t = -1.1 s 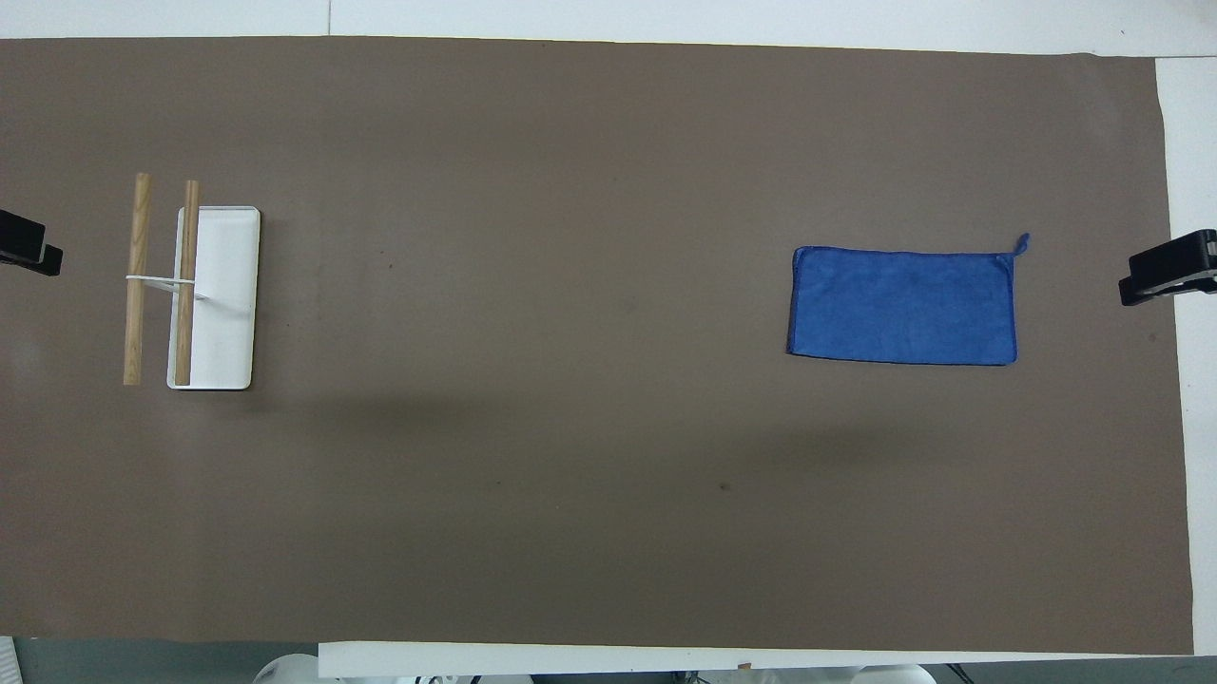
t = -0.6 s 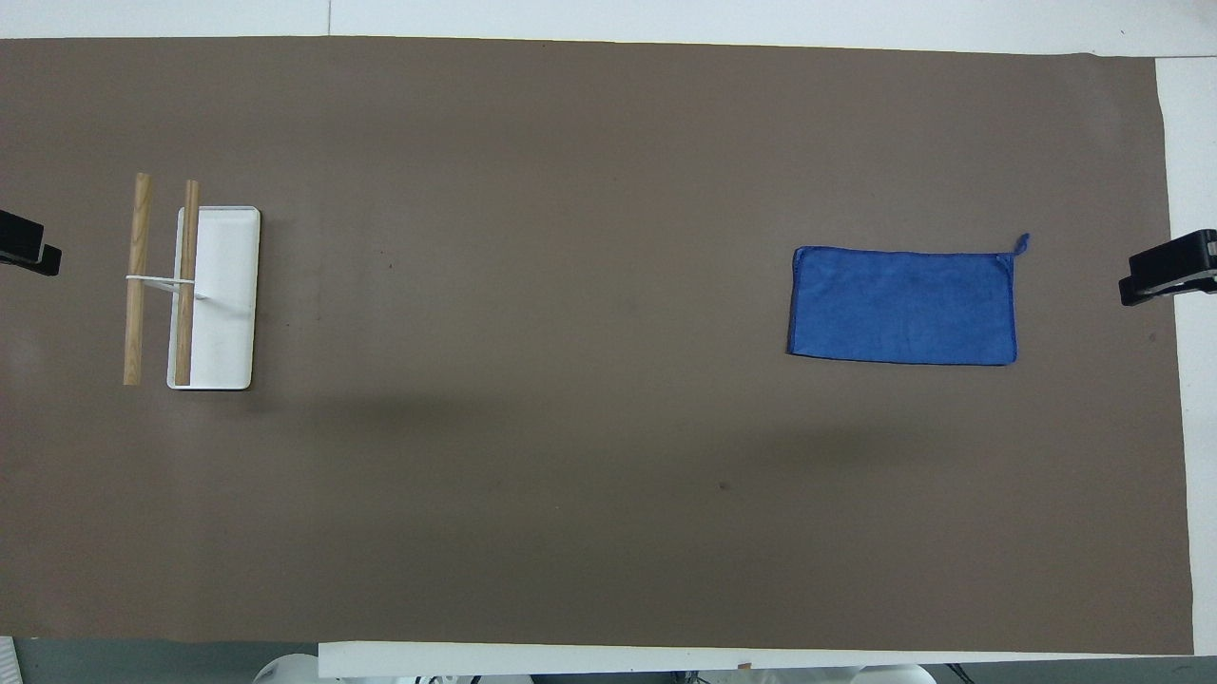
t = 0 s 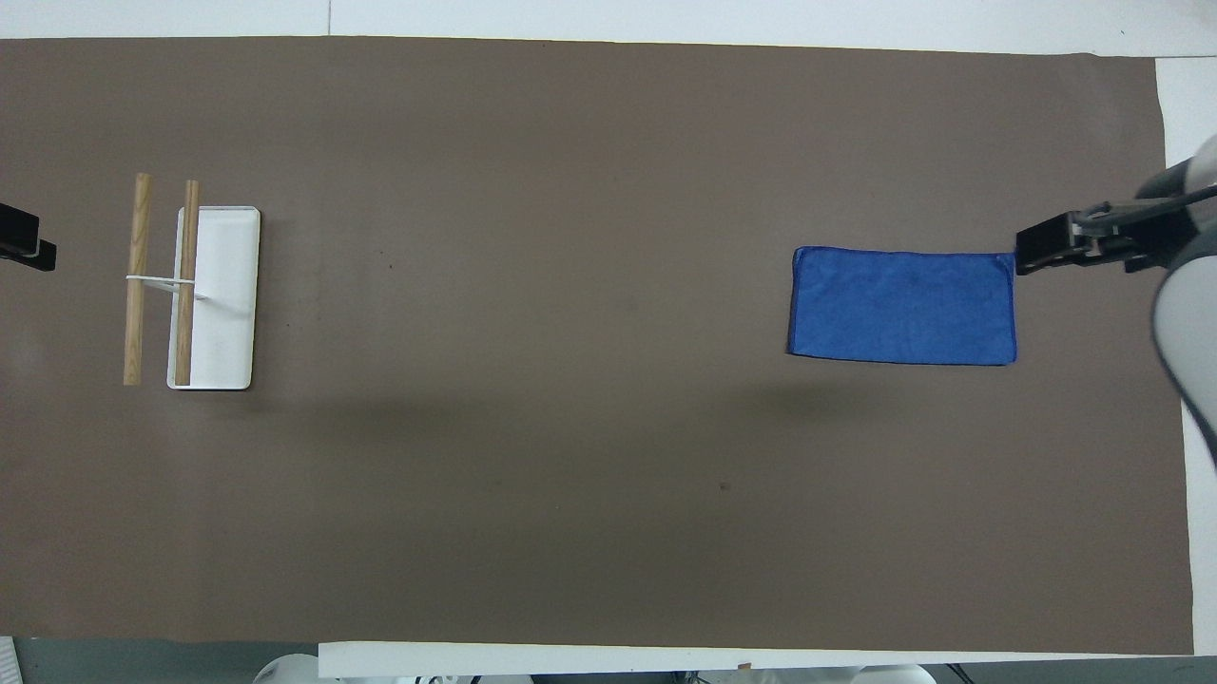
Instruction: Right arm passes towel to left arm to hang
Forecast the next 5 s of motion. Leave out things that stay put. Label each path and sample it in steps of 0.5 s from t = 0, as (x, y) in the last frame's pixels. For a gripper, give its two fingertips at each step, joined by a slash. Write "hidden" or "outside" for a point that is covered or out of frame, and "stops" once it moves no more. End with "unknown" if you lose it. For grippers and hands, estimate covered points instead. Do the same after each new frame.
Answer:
blue towel: (903, 306) (903, 306) (903, 306) (903, 306) (902, 306) (877, 300) (768, 292) (590, 318) (467, 355) (420, 375) (424, 372)
robot's left gripper: (34, 257)/outside (33, 256)/outside (33, 256)/outside (33, 256)/outside (32, 261)/outside outside (56, 285)/outside (205, 246)/(147, 322) (360, 261)/(319, 335) (404, 314)/(362, 381) (385, 341)/(376, 358)
robot's right gripper: (1126, 261)/(1024, 264) (968, 289)/(894, 293) (960, 314)/(896, 319) (944, 315)/(886, 319) (924, 315)/(899, 317) (911, 304)/(905, 305) (791, 277)/(785, 275) (599, 295)/(594, 289) (476, 334)/(472, 327) (454, 345)/(451, 338) (455, 345)/(451, 338)

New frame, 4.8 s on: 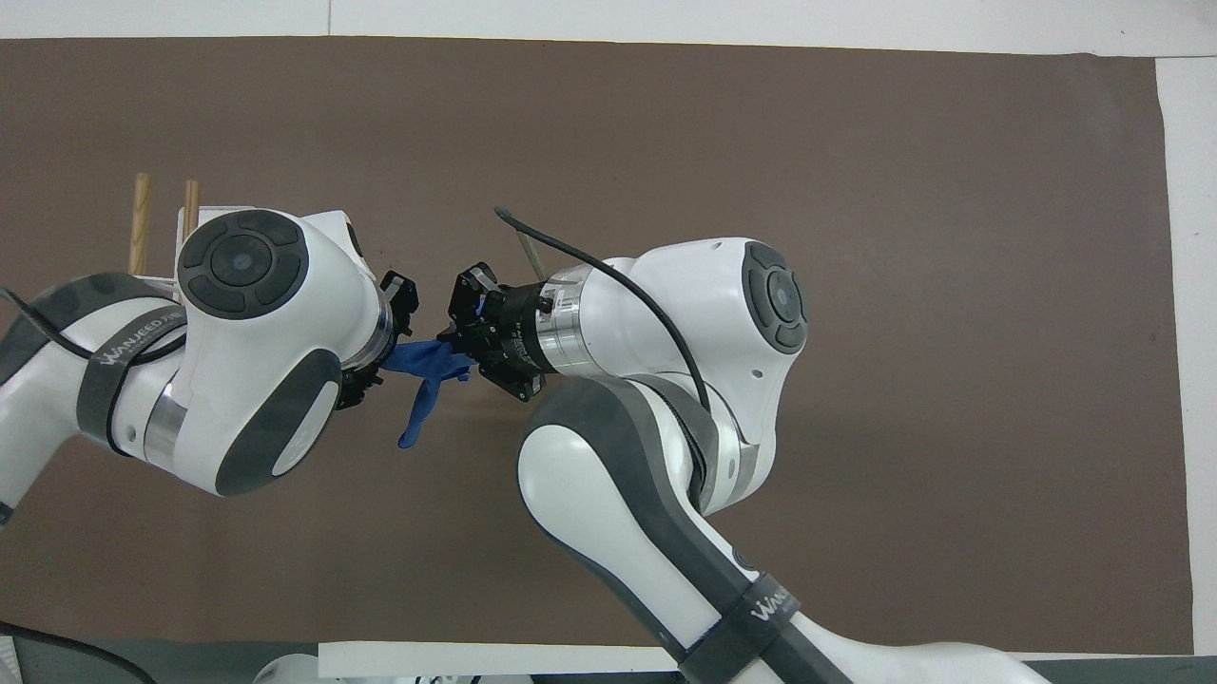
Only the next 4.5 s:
blue towel: (422, 372) (425, 372) (387, 349) (281, 285) (194, 247) (154, 242) (170, 247) (190, 249) stops
robot's left gripper: (395, 327)/(369, 373) (380, 348)/(379, 350) (341, 309)/(340, 310) (211, 234)/(210, 236) (80, 210)/(80, 212) (10, 206)/(9, 208) (20, 252)/(19, 253) (16, 237)/outside outside outside
robot's right gripper: (455, 345)/(451, 338) (457, 348)/(449, 334) (517, 357)/(466, 298) (770, 238)/(692, 213) (1163, 232)/(1043, 228) outside/(1147, 301) outside/(1151, 307) outside/(1142, 311) outside/(1138, 315) outside/(1144, 322)

